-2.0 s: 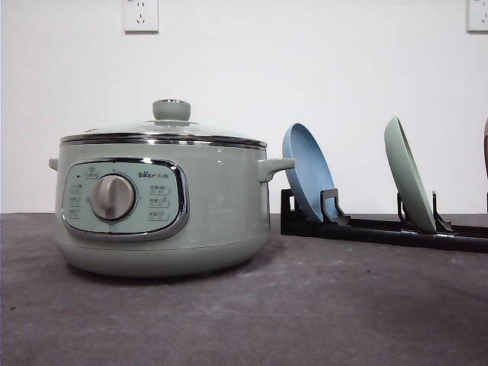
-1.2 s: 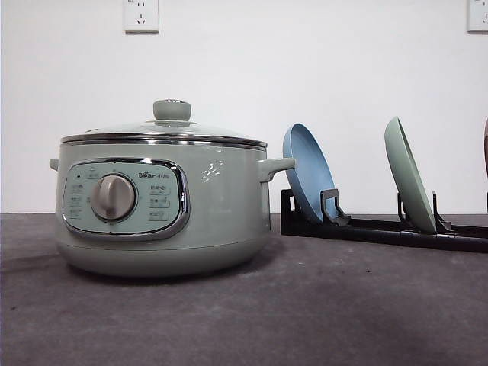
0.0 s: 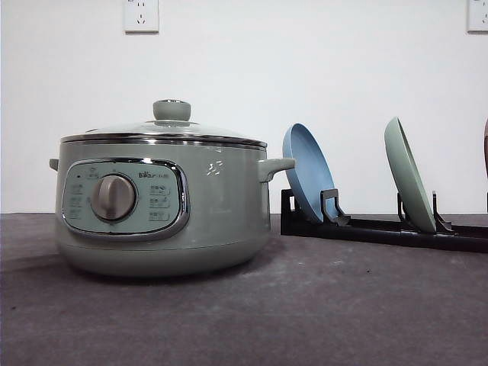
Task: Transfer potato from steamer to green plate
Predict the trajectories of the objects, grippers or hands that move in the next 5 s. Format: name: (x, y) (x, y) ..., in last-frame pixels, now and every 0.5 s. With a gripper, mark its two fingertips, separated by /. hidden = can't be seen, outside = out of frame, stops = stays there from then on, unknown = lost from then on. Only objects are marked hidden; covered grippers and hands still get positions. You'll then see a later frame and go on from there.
green plate: (409, 175) (409, 175) (409, 175) (409, 175) (409, 175) (409, 175) (409, 171) (404, 134) (402, 65) (417, 100) (433, 136)
right gripper: outside outside outside outside (363, 80)/(411, 104) (370, 110)/(409, 128) (379, 125)/(398, 128) (382, 111)/(392, 109) outside outside outside

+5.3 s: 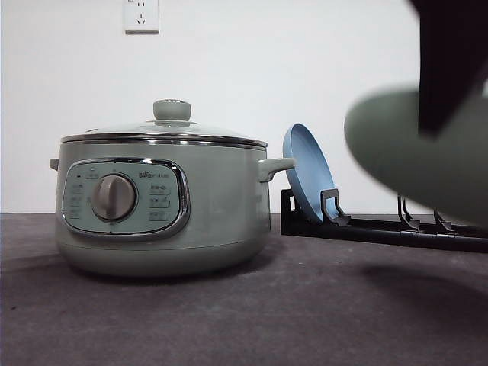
green plate: (442, 157) (425, 238) (417, 291) (419, 302) stops
left gripper: outside outside outside outside outside outside (102, 57)/(163, 30) (132, 92)/(190, 77) (149, 113)/(204, 103) (153, 116)/(200, 110) (156, 117)/(196, 115)
right gripper: (429, 136)/(442, 126) (399, 250)/(411, 235) (349, 268)/(387, 255) (357, 101)/(404, 120) outside outside outside outside outside outside outside

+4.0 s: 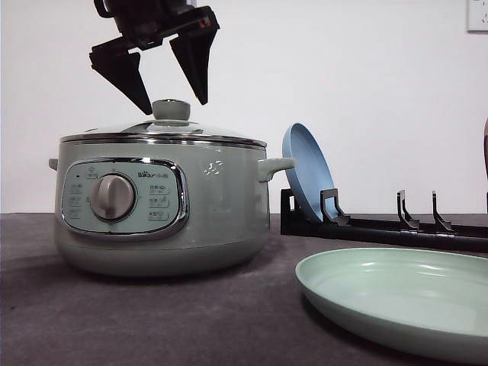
glass lid with knob: (165, 130) (165, 130) (165, 130) (162, 125) (159, 86) (114, 82) (51, 82) (21, 82) stops
left gripper: (149, 114)/(204, 104) (153, 116)/(200, 110) (157, 117)/(196, 116) (157, 111)/(191, 113) (152, 66)/(188, 68) (109, 63)/(143, 66) (41, 62)/(77, 66) (10, 62)/(46, 66) stops
right gripper: outside outside outside outside outside outside outside (435, 0)/(470, 12) (303, 4)/(350, 45) (166, 61)/(224, 100) (145, 128)/(194, 152)

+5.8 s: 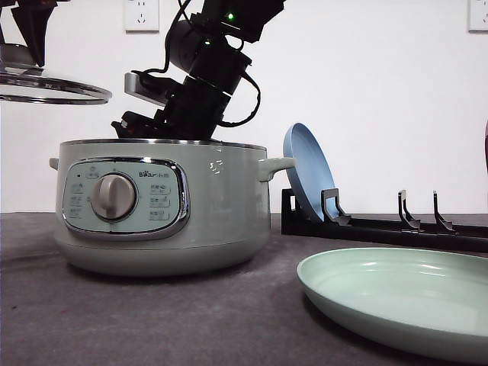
glass lid with knob: (17, 82) (17, 82) (13, 82) (11, 83) (11, 83) (11, 83) (11, 83) (12, 83) (15, 83) (33, 82) (62, 80)
orange-brown potato: hidden hidden (192, 105) (285, 14) (420, 36) (449, 192) (433, 269) (432, 278) stops
left gripper: (5, 62)/(42, 66) (5, 62)/(42, 66) (2, 62)/(38, 66) (0, 62)/(37, 67) (0, 62)/(37, 67) (0, 62)/(37, 67) (0, 62)/(37, 67) (1, 62)/(37, 67) (4, 62)/(40, 68) (23, 63)/(60, 67) (53, 62)/(90, 64)
right gripper: (135, 191)/(171, 201) (145, 195)/(168, 201) (169, 110)/(202, 103) (228, 21)/(265, 15) outside (414, 205)/(464, 190) (394, 276)/(446, 265) (391, 282)/(444, 271) outside outside outside

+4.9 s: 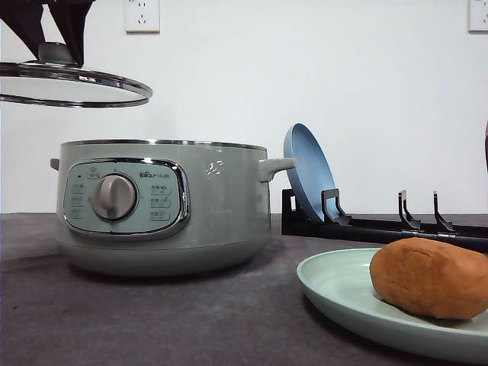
glass lid with knob: (54, 81) (115, 74) (145, 69) (150, 92) (154, 108) (155, 119) (158, 126) (163, 128) stops
left gripper: (45, 63)/(82, 66) (107, 53)/(144, 55) (138, 46)/(177, 48) (144, 70)/(184, 73) (147, 88)/(185, 90) (148, 103)/(185, 104) (151, 113)/(187, 114) (157, 117)/(192, 118) (160, 119)/(195, 120) outside outside

